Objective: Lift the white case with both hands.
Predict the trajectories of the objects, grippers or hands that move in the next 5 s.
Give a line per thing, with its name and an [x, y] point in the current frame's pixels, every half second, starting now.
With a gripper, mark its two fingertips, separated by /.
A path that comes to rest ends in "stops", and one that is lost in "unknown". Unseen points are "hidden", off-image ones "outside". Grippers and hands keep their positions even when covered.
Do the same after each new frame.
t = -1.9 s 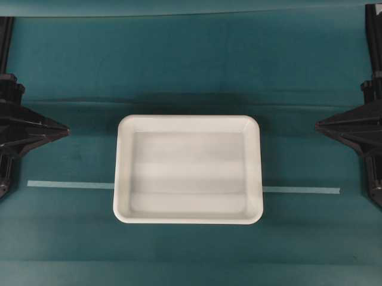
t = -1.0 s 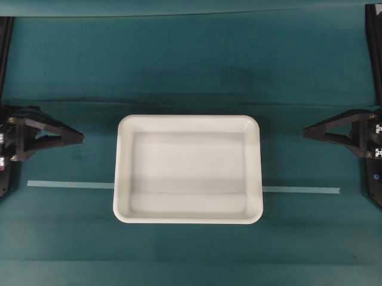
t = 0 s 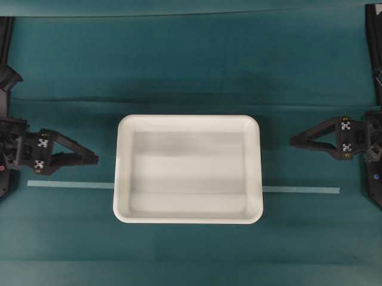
white rectangular case: [188, 169] [188, 169] [188, 169] [188, 169] [188, 169] [188, 169] [188, 169] [188, 169] [190, 167] [195, 163] [199, 158]
robot's left gripper: [101, 156]/[105, 163] [94, 158]/[105, 163] [106, 162]/[117, 166] [119, 164]/[132, 170] [126, 166]/[138, 173] [125, 167]/[137, 174] [124, 169]/[133, 173] [126, 170]/[128, 171] [130, 168]/[132, 169] [135, 163]/[138, 164] [131, 159]/[133, 159]
robot's right gripper: [288, 139]/[293, 141] [284, 153]/[296, 153] [277, 160]/[289, 162] [250, 165]/[264, 165] [247, 163]/[260, 164] [243, 160]/[256, 162] [249, 165]/[255, 166] [248, 164]/[252, 165] [250, 162]/[254, 162] [259, 156]/[263, 157] [268, 152]/[271, 154]

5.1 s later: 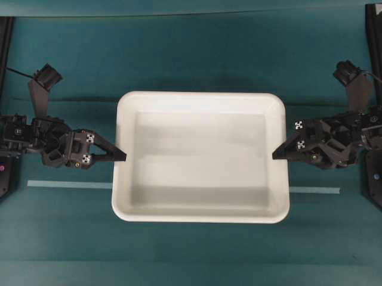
white rectangular case: [201, 157] [206, 156] [208, 148] [209, 136] [213, 123] [216, 110] [214, 112] [212, 128] [209, 145] [204, 155] [198, 160]
robot's left gripper: [132, 159]/[133, 159] [131, 160]/[133, 161] [123, 150]/[124, 151] [112, 129]/[112, 129] [104, 115]/[103, 114] [102, 107]/[102, 105] [102, 106]/[102, 105] [115, 124]/[116, 124] [125, 146]/[127, 146] [122, 158]/[124, 158] [120, 164]/[122, 164]
robot's right gripper: [268, 152]/[271, 153] [279, 148]/[282, 150] [290, 135]/[292, 138] [305, 123]/[306, 126] [329, 107]/[327, 112] [339, 99]/[337, 104] [339, 98]/[337, 103] [313, 123]/[313, 126] [296, 148]/[299, 150] [282, 156]/[285, 157] [268, 161]/[272, 161]

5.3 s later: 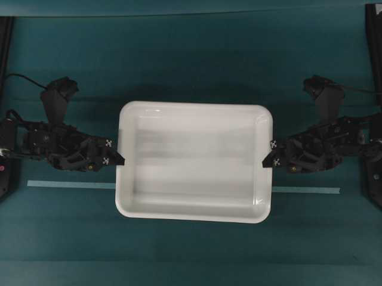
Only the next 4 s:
robot's left gripper: [119, 165]/[121, 165] [122, 166]/[124, 167] [122, 166]/[124, 166] [124, 166]/[128, 166] [112, 166]/[137, 168] [113, 152]/[132, 162] [110, 138]/[121, 159] [100, 117]/[100, 152] [76, 102]/[69, 142]
robot's right gripper: [265, 164]/[269, 164] [265, 164]/[269, 164] [262, 164]/[267, 164] [257, 162]/[271, 162] [253, 160]/[280, 160] [261, 135]/[281, 130] [295, 124]/[304, 98] [318, 125]/[325, 94] [345, 117]/[347, 76]

